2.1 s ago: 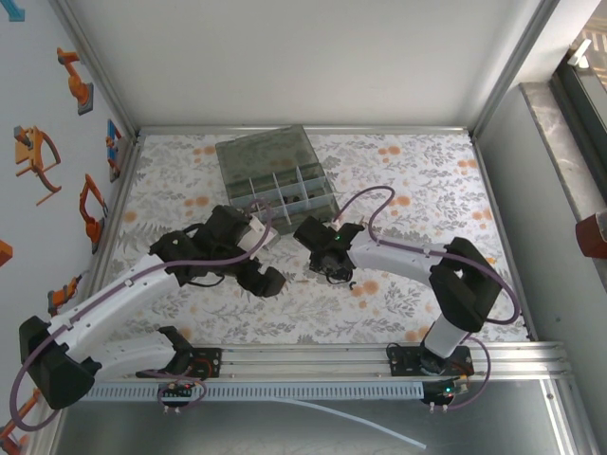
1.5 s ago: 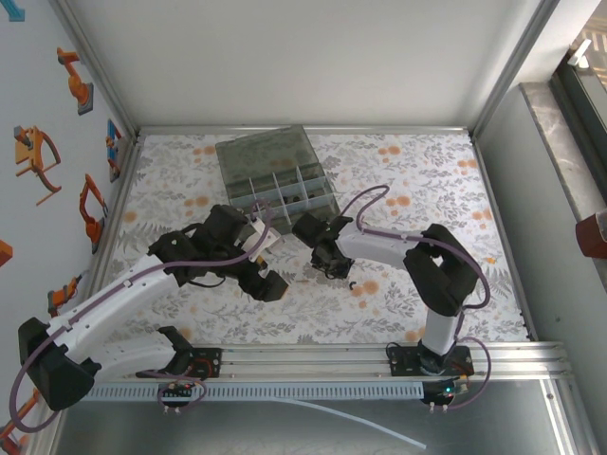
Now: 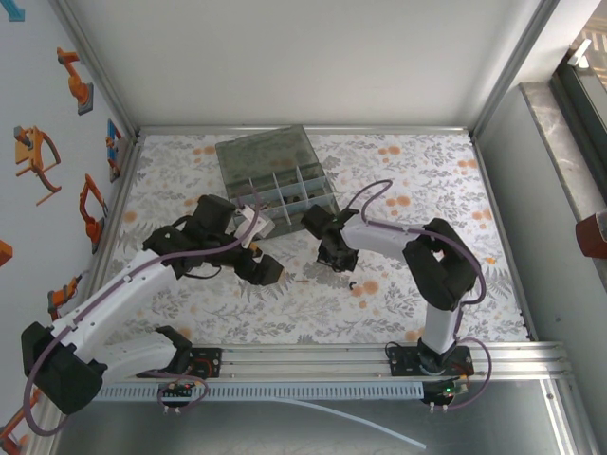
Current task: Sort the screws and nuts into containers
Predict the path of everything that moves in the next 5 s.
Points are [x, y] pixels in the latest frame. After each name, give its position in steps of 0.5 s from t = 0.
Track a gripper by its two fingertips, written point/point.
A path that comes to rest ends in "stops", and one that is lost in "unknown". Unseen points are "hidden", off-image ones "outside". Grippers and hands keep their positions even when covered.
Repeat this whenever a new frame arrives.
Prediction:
robot's left gripper: [262, 253]/[283, 270] [247, 238]/[271, 249] [259, 208]/[278, 233] [274, 216]/[285, 247] [290, 238]/[293, 271] [288, 237]/[291, 270] [287, 236]/[291, 270] stops
robot's right gripper: [334, 262]/[335, 263] [338, 177]/[339, 178] [315, 183]/[315, 183] [318, 181]/[333, 183] [339, 209]/[360, 206] [338, 213]/[356, 205] [342, 221]/[355, 215] [344, 226]/[353, 221] [347, 225]/[350, 223] [346, 233]/[348, 232] [322, 178]/[323, 178]

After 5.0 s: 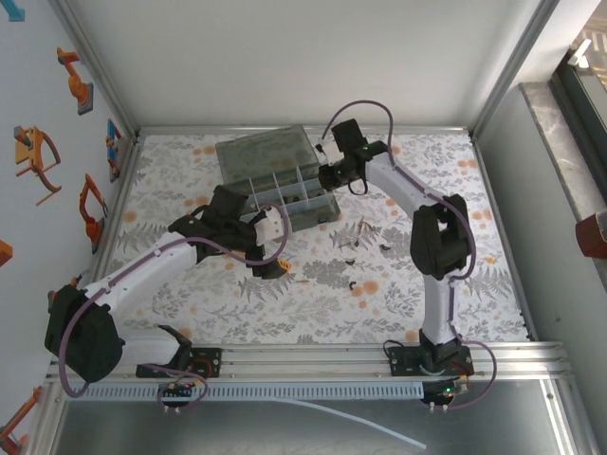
robot's left gripper: [284, 233]/[290, 266] [282, 231]/[288, 263] [289, 235]/[294, 268] [291, 236]/[295, 269] [291, 236]/[295, 269] [291, 236]/[295, 269] [290, 237]/[294, 269] [280, 226]/[289, 257] [281, 225]/[290, 257] [298, 240]/[301, 273] [298, 240]/[301, 273]
robot's right gripper: [322, 178]/[324, 178] [311, 182]/[320, 180] [347, 227]/[358, 227] [352, 239]/[359, 240] [353, 239]/[357, 240] [354, 236]/[355, 237] [351, 227]/[351, 227] [315, 179]/[316, 179] [321, 183]/[330, 183] [369, 241]/[382, 242] [369, 244]/[384, 245]

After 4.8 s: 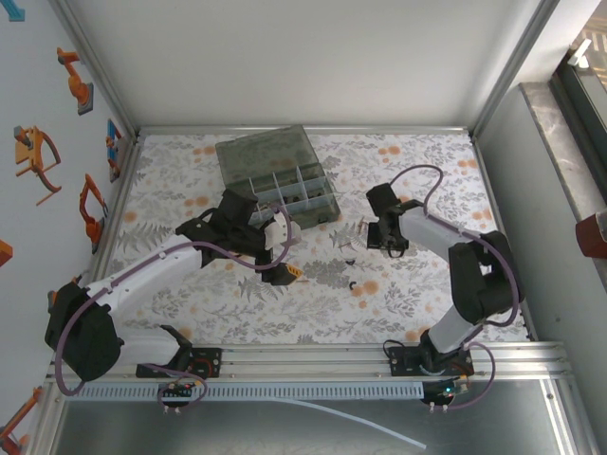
robot's right gripper: [374, 240]/[389, 242] [367, 245]/[382, 245] [371, 242]/[373, 242] [370, 243]/[370, 243] [364, 232]/[374, 233] [363, 240]/[378, 241] [366, 242]/[374, 243] [365, 242]/[374, 243] [365, 239]/[372, 240] [367, 238]/[370, 239] [345, 215]/[348, 215]

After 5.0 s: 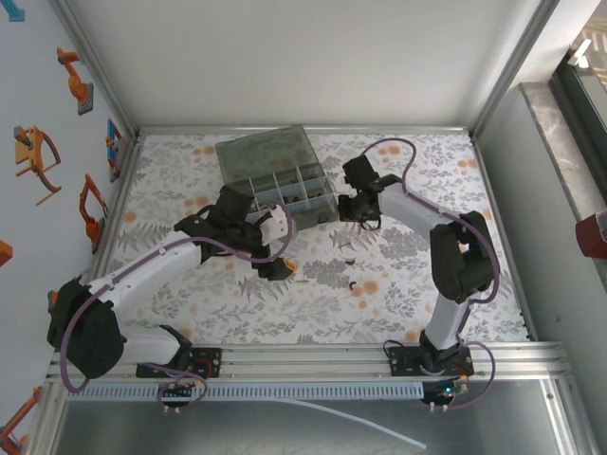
robot's left gripper: [291, 235]/[296, 267] [283, 226]/[291, 257] [283, 226]/[291, 257] [296, 238]/[299, 270] [295, 241]/[299, 272] [295, 241]/[299, 272] [295, 240]/[299, 271] [295, 240]/[299, 271] [295, 240]/[299, 271] [295, 239]/[299, 271] [283, 220]/[293, 250]
robot's right gripper: [344, 213]/[347, 214] [314, 184]/[316, 185] [313, 185]/[327, 187] [341, 250]/[357, 249] [333, 259]/[350, 253] [330, 263]/[344, 257] [333, 271]/[348, 266] [340, 275]/[355, 272] [347, 274]/[352, 273] [336, 260]/[339, 259] [321, 206]/[323, 205]

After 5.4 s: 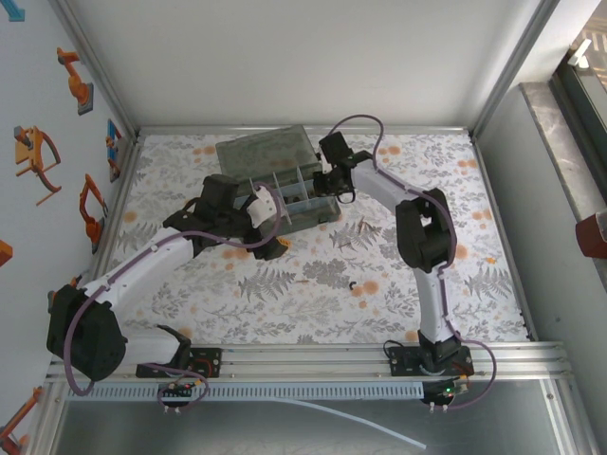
robot's left gripper: [277, 213]/[289, 243] [279, 215]/[290, 245] [293, 229]/[299, 261] [293, 232]/[298, 263] [293, 232]/[298, 264] [282, 219]/[291, 249] [270, 208]/[283, 238] [272, 209]/[284, 239] [284, 217]/[292, 248] stops
robot's right gripper: [317, 187]/[322, 187] [327, 194]/[340, 194] [347, 277]/[364, 281] [344, 282]/[356, 285] [347, 279]/[349, 280] [335, 220]/[335, 220] [317, 178]/[319, 179] [325, 189]/[340, 191] [331, 237]/[356, 232] [331, 242]/[352, 236] [332, 243]/[350, 238]

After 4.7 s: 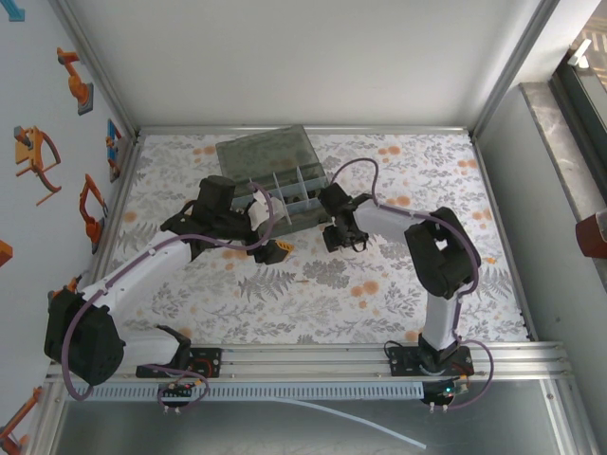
robot's right gripper: [332, 242]/[350, 237] [332, 244]/[350, 240] [332, 245]/[346, 242] [333, 247]/[345, 244] [323, 227]/[337, 223] [329, 249]/[347, 245] [331, 250]/[345, 247] [331, 249]/[347, 245] stops

